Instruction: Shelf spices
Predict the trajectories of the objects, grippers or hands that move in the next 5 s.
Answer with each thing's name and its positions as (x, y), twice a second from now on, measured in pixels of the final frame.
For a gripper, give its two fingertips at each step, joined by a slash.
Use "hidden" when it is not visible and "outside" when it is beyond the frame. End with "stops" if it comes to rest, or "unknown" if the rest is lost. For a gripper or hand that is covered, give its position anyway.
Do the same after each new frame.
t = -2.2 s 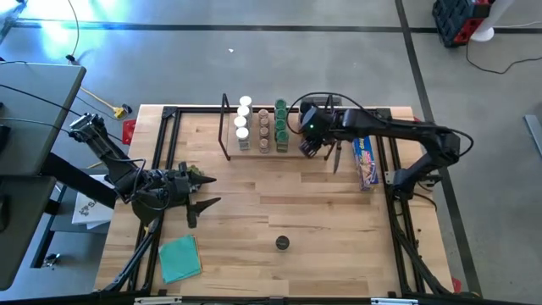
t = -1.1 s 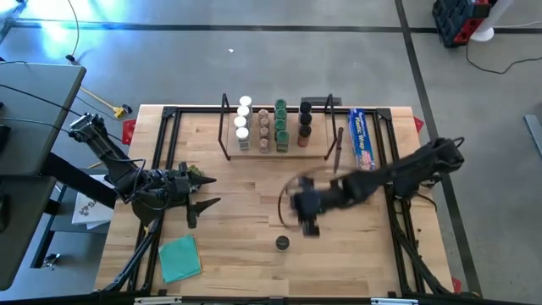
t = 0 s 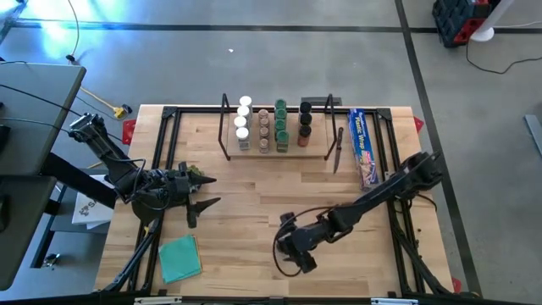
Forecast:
black-capped spice jar: (282, 243) (283, 243) (296, 199) (305, 165) (306, 157) (307, 148) (307, 145) stops
robot's right gripper: (283, 259)/(275, 239) (283, 254)/(278, 242) (290, 222)/(287, 210) (300, 153)/(306, 144) (298, 148)/(305, 140) (299, 144)/(306, 136) (299, 142)/(308, 133) (294, 141)/(302, 130) (301, 167)/(303, 161) (304, 157)/(306, 153) (306, 152)/(307, 148)

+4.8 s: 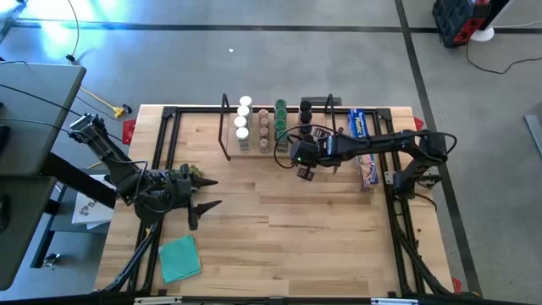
robot's left gripper: (218, 183)/(222, 201) (218, 183)/(222, 201) (218, 182)/(222, 200) (222, 172)/(227, 189) (198, 139)/(201, 153) (203, 153)/(204, 166) (208, 163)/(208, 175) (214, 164)/(213, 176) (213, 158)/(214, 170) stops
robot's right gripper: (305, 154)/(306, 150) (305, 152)/(307, 149) (317, 177)/(318, 173) (355, 172)/(356, 167) (352, 189)/(351, 185) (349, 197)/(347, 193) (347, 184)/(345, 180) (345, 181)/(343, 177) (342, 172)/(341, 168) (341, 176)/(340, 172) (341, 177)/(340, 173)

